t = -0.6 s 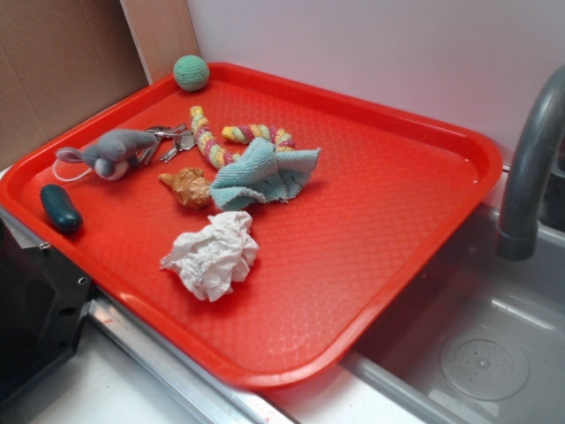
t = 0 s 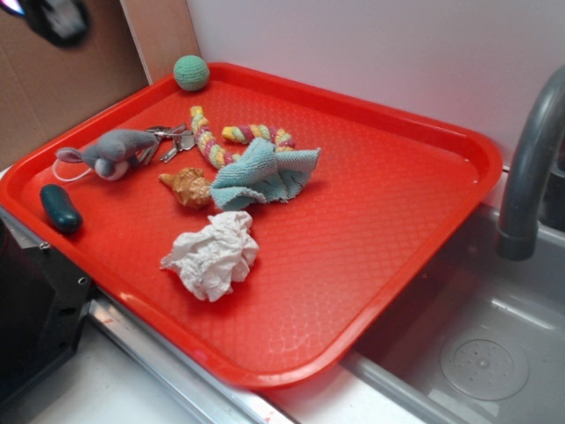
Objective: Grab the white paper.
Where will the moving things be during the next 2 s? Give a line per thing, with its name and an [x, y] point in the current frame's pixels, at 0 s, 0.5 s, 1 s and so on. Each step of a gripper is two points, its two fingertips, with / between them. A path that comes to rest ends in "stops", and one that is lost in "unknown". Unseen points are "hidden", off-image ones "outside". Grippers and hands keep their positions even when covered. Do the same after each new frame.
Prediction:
crumpled white paper: [213, 254] [213, 254] [212, 258] [196, 256] [157, 241]
robot's right gripper: [55, 41]/[90, 66] [200, 184]/[210, 238] [241, 257]/[247, 304] [238, 278]/[243, 295] [141, 185]/[150, 194]

